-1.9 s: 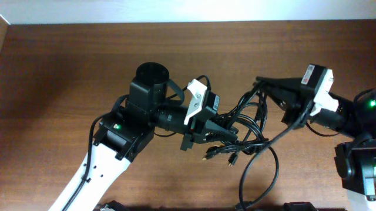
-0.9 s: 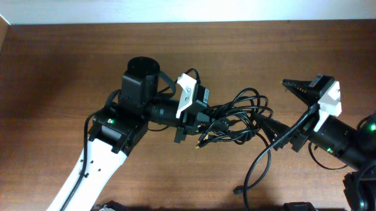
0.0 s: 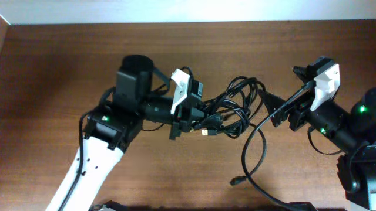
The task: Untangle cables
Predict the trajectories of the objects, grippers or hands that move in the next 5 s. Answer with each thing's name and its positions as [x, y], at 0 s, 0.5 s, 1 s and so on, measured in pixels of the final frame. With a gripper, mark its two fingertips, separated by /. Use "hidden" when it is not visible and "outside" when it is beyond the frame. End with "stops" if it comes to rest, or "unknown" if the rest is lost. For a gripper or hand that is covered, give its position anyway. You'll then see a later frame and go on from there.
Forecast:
thick black cable: [237, 118] [233, 122] [234, 126] [235, 127] [239, 133] [241, 135] [242, 134] [235, 125] [227, 123] [229, 134] [230, 137]
thin black cable: [231, 113] [227, 116] [228, 121] [228, 122] [232, 129] [234, 131] [235, 129] [229, 120] [220, 119] [221, 131] [223, 136]
thin black cable: [233, 111] [228, 115] [229, 119] [229, 121] [233, 128] [236, 130] [237, 127] [230, 118] [222, 117] [223, 130] [226, 134]
robot's left gripper: [224, 123]/[224, 124] [211, 123]/[211, 125] [220, 129]/[220, 130] [221, 123]/[221, 124] [229, 135]/[228, 136] [230, 144]/[229, 145] [234, 137]/[233, 139] [218, 124]/[218, 126] [212, 134]/[212, 135] [214, 131]/[214, 132] [215, 136]/[215, 137]
robot's right gripper: [261, 90]/[292, 70] [258, 115]/[289, 87] [249, 127]/[269, 91] [256, 107]/[286, 76] [255, 112]/[257, 107] [263, 88]/[264, 88] [281, 62]/[282, 61] [260, 111]/[289, 98] [254, 101]/[280, 85] [250, 119]/[272, 103] [254, 118]/[261, 110]

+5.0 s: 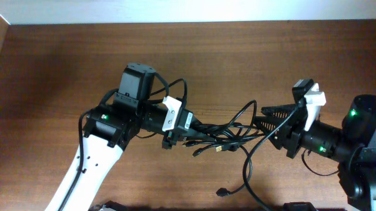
thick black cable: [230, 137] [230, 136] [229, 134] [239, 138] [235, 142] [229, 115] [223, 81] [233, 83] [243, 79] [249, 89] [252, 95]
thin black cable: [223, 136] [223, 134] [223, 133] [231, 136] [226, 141] [221, 117] [217, 87] [228, 89] [236, 87] [243, 99] [249, 104]
thin black cable: [226, 134] [226, 132] [226, 130] [232, 136] [232, 135] [225, 113] [218, 85] [228, 88] [237, 85] [244, 96] [249, 102]
robot's left gripper: [215, 136]/[215, 137] [212, 128]/[211, 130] [211, 125]/[211, 127] [222, 136]/[221, 137] [220, 141]/[220, 142] [219, 130]/[219, 131] [211, 85]/[212, 85] [232, 92]/[233, 92] [239, 90]/[239, 90] [225, 120]/[245, 124] [225, 95]/[245, 128]
robot's right gripper: [254, 118]/[261, 110] [252, 122]/[261, 112] [252, 124]/[261, 114] [251, 122]/[258, 113] [261, 93]/[261, 93] [277, 108]/[308, 105] [244, 122]/[261, 113] [244, 103]/[248, 102] [246, 98]/[248, 98] [266, 86]/[266, 86] [263, 96]/[263, 96]

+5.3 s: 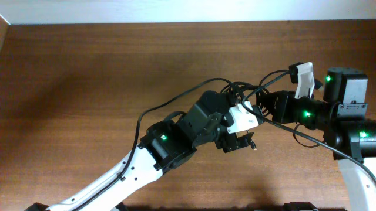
thick black cable: [250, 95] [253, 94] [247, 103] [240, 103] [224, 100] [221, 104] [195, 87] [229, 119] [240, 112] [240, 92] [232, 84]
thin black cable: [248, 104] [249, 107] [249, 108] [240, 109] [228, 109] [229, 114] [199, 94] [226, 128] [236, 120] [238, 97] [233, 91]
thin black cable: [248, 102] [248, 104] [248, 105] [239, 108] [227, 107] [227, 112] [198, 92] [227, 126] [237, 118] [238, 96] [232, 89]
robot's left gripper: [239, 101]/[252, 132] [247, 124]/[249, 128] [244, 116]/[251, 136] [250, 120]/[250, 121] [192, 88]/[193, 88] [174, 90]/[174, 89] [180, 80]/[180, 79] [232, 119]/[232, 119] [207, 92]/[208, 92] [215, 72]/[215, 71] [220, 58]/[220, 57]
robot's right gripper: [261, 98]/[261, 98] [258, 100]/[258, 100] [254, 103]/[254, 103] [263, 106]/[263, 106] [254, 110]/[254, 110] [248, 113]/[249, 113] [249, 118]/[260, 119] [246, 102]/[263, 95] [266, 107]/[289, 110] [243, 118]/[259, 110] [250, 113]/[250, 113]

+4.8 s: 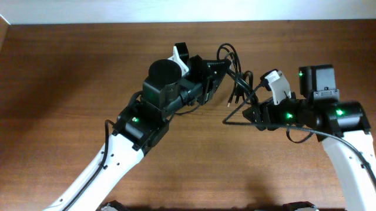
thick black cable: [240, 80] [213, 100] [159, 163] [193, 140] [227, 117] [261, 94] [259, 86] [257, 86] [243, 88] [206, 82] [219, 95]
thin black cable: [239, 83] [220, 107] [166, 169] [196, 147] [227, 125] [257, 103] [255, 98] [254, 98] [244, 94] [209, 89] [222, 101]
thin black cable: [239, 82] [217, 105] [163, 168] [195, 145] [227, 123] [258, 101] [256, 94] [255, 95] [244, 91] [209, 87] [222, 98]
robot's left gripper: [228, 63]/[228, 62] [154, 76]/[154, 75] [127, 135]/[127, 134] [181, 71]/[181, 70] [237, 85]/[237, 85] [200, 109]/[226, 103] [218, 114]/[239, 100] [238, 105]/[250, 95] [227, 83]/[228, 83] [185, 62]/[186, 62] [220, 92]/[220, 93]
robot's right gripper: [244, 113]/[261, 105] [249, 114]/[249, 114] [240, 103]/[257, 99] [230, 110]/[243, 102] [216, 115]/[219, 106] [250, 78]/[250, 78] [259, 53]/[259, 53] [248, 57]/[248, 57] [250, 66]/[245, 62] [238, 103]/[251, 111] [240, 120]/[242, 108]

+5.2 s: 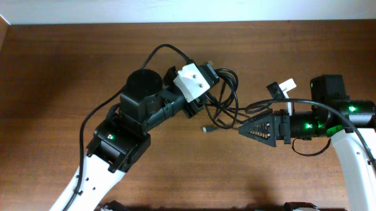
thick black cable: [224, 100] [237, 139] [241, 138] [224, 110] [239, 108] [257, 113] [257, 111] [256, 111] [238, 92] [249, 81] [261, 77]
thin black cable: [227, 105] [243, 150] [246, 148] [229, 118] [238, 121] [248, 135] [247, 131] [248, 131] [238, 114] [248, 101] [261, 97]
thin black cable: [227, 103] [242, 148] [244, 145] [228, 116] [239, 116] [250, 128] [249, 125] [251, 125] [243, 111] [251, 98] [263, 96]
robot's left gripper: [215, 73]/[216, 74] [232, 109]/[232, 110] [232, 111]/[233, 112] [206, 90]/[207, 90] [230, 90]/[231, 91] [201, 90]/[232, 100] [202, 88]/[232, 105] [251, 98]/[252, 98] [219, 81]/[220, 81] [245, 83]/[246, 83] [253, 83]/[254, 83]
robot's right gripper: [240, 129]/[243, 123] [240, 109]/[245, 95] [261, 93]/[288, 100] [247, 110]/[266, 102] [245, 117]/[258, 101] [260, 104]/[260, 104] [258, 105]/[258, 105] [257, 108]/[259, 106] [258, 123]/[266, 119] [254, 96]/[259, 100] [256, 95]/[259, 96]

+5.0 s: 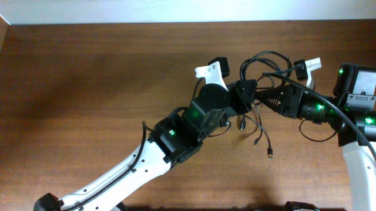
thick black cable: [261, 77] [268, 74] [227, 87] [214, 97] [202, 108] [194, 116] [207, 115] [229, 109] [234, 109] [237, 113] [240, 115]
thin black cable: [261, 97] [270, 91] [235, 95] [219, 105] [204, 114] [195, 121] [210, 118] [233, 118] [239, 119] [244, 124] [247, 127]
thin black cable: [263, 96] [269, 94] [249, 98] hidden hidden hidden [367, 135] hidden hidden hidden hidden
robot's left gripper: [253, 83]/[254, 83] [260, 79]/[261, 79] [213, 92]/[214, 91] [166, 124]/[168, 124] [163, 127]/[164, 127] [168, 128]/[169, 128] [173, 128]/[174, 127] [214, 93]/[215, 94] [242, 96]/[242, 97] [237, 100]/[237, 102] [236, 95]/[237, 97]
robot's right gripper: [256, 95]/[259, 96] [257, 98]/[257, 98] [256, 88]/[256, 88] [337, 39]/[337, 39] outside outside outside [257, 105]/[280, 86] [253, 106]/[269, 87] [254, 102]/[272, 81] [254, 101]/[271, 80]

